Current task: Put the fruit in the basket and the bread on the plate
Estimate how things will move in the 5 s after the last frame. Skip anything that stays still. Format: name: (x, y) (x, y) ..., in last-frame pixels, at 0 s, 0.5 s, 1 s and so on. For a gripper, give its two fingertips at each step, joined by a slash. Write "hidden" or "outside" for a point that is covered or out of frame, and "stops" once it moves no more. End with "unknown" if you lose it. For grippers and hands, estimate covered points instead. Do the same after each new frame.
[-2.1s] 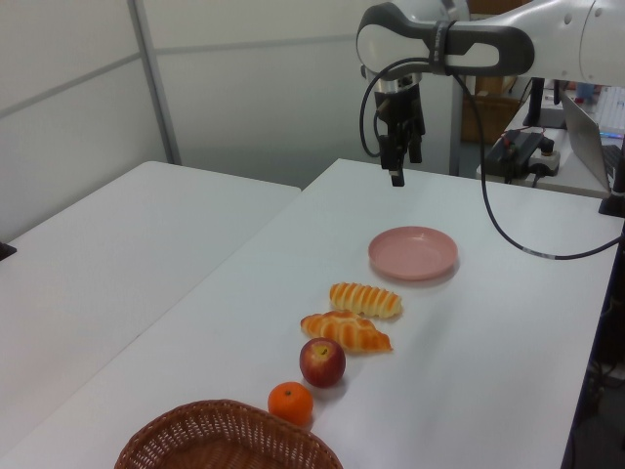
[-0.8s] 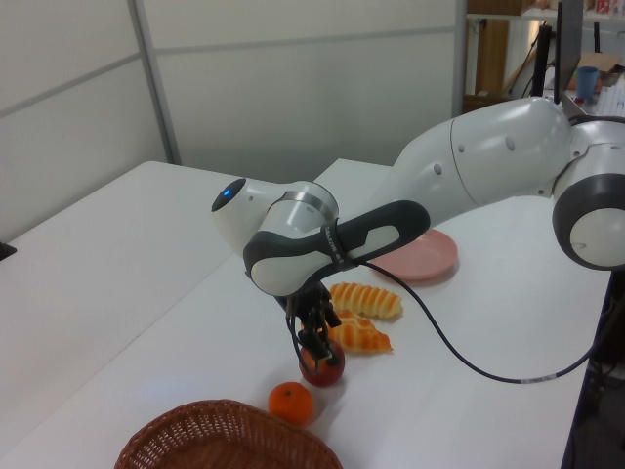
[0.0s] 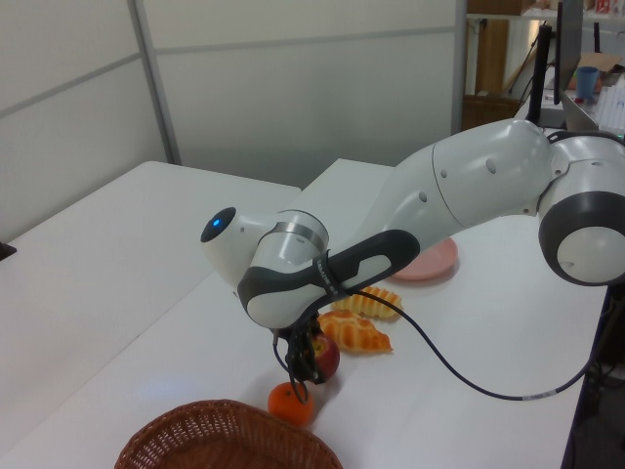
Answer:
red apple: (317, 358) (276, 325) (253, 440) hidden hidden hidden (239, 459) hidden hidden (236, 465) (237, 463)
croissant: (346, 331) (346, 331) (346, 331) (346, 331) (346, 331) (346, 331) (346, 331) (346, 331) (347, 308) (367, 261) (418, 248)
gripper: (323, 345)/(321, 381) (281, 313)/(275, 350) (255, 413)/(252, 466) (269, 432)/outside (257, 384)/(251, 439) (326, 292)/(310, 332) (355, 314)/(344, 353) (357, 322)/(351, 344) (353, 318)/(351, 324) (382, 240)/(379, 245) (428, 244)/(425, 249)

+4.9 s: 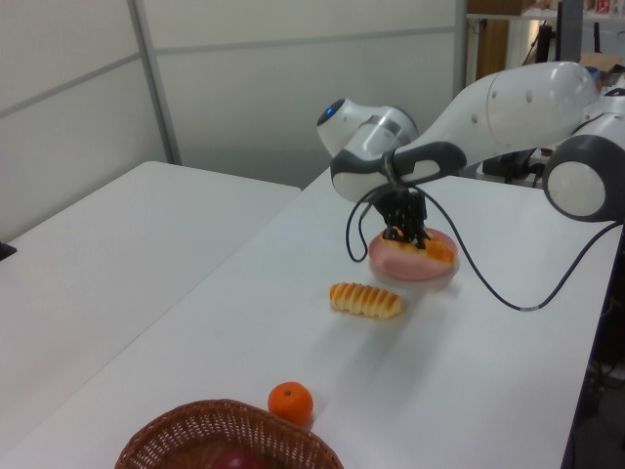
croissant: (417, 246) (421, 260) stops
orange: (290, 404) (290, 404) (290, 404) (290, 404) (290, 404) (290, 404) (289, 400) (286, 391) (261, 366) (202, 413) (176, 457)
gripper: (426, 241)/(422, 246) (429, 242)/(419, 259) (389, 231)/(369, 261) (324, 304)/(307, 341) (302, 367)/(288, 406) (295, 380)/(281, 421) (291, 384)/(281, 419) (290, 378)/(280, 410) (268, 340)/(254, 371) (203, 390)/(183, 425) (206, 391)/(179, 436)

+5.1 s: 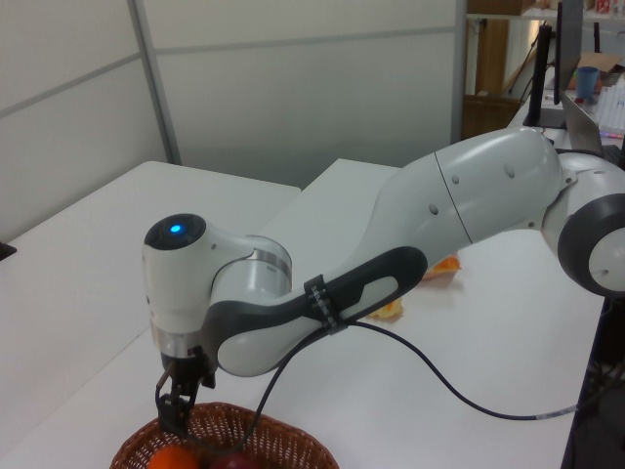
ridged bread roll: (365, 300) (365, 300) (365, 300) (366, 298) (373, 279) (397, 231) (410, 232) (417, 233) (422, 232) stops
gripper: (206, 388)/(180, 434) (279, 302)/(252, 338) (355, 266)/(333, 296) (367, 286)/(353, 315) (369, 274)/(362, 284) (404, 220)/(398, 225) (413, 228)/(408, 233) (414, 207)/(395, 221) (389, 168)/(359, 185) (371, 169)/(342, 187) (376, 171)/(347, 190)

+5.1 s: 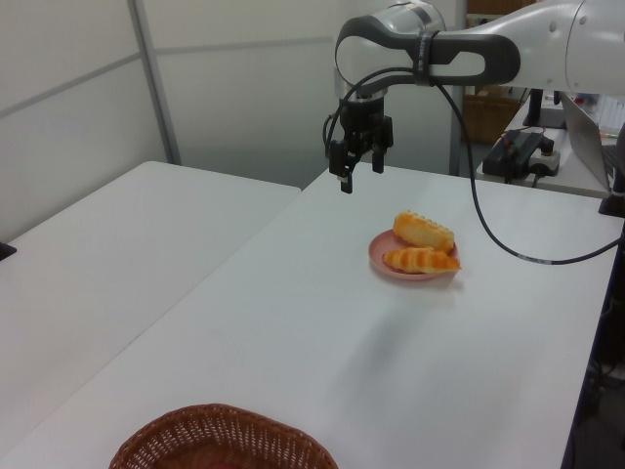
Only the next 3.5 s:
gripper: (377, 173)/(348, 191) (381, 179)/(352, 198) (384, 179)/(355, 197) stops

